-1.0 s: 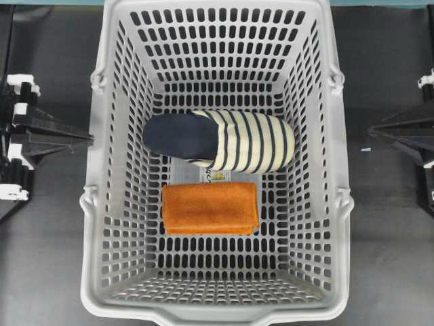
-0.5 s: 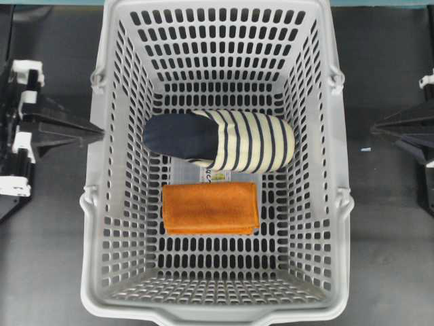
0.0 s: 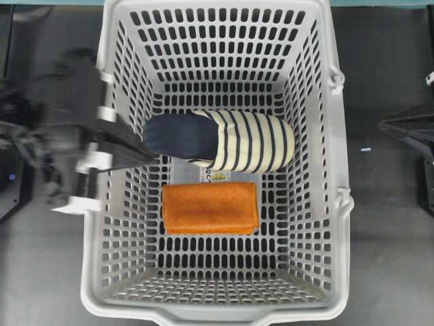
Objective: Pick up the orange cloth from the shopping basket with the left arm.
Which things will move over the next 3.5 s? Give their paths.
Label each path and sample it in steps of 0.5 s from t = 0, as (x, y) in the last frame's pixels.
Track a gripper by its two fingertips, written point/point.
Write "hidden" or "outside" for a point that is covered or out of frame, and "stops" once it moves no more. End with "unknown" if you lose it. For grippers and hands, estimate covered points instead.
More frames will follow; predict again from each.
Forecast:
orange cloth: (210, 208) (210, 208) (210, 208) (210, 208) (210, 208) (210, 209) (214, 201) (222, 189)
robot's left gripper: (162, 153)/(161, 159) (202, 165)/(202, 170) (223, 156)/(221, 213) (222, 175)/(222, 228) (220, 185)/(220, 233) (218, 203)/(218, 214) (238, 192)/(238, 204) (242, 164)/(241, 179)
robot's right gripper: (399, 124)/(398, 114) (405, 160)/(395, 95) (405, 159)/(395, 97) (405, 159)/(395, 97) (404, 160)/(394, 99) (403, 161)/(393, 100) (402, 161)/(392, 101) (408, 160)/(397, 99)

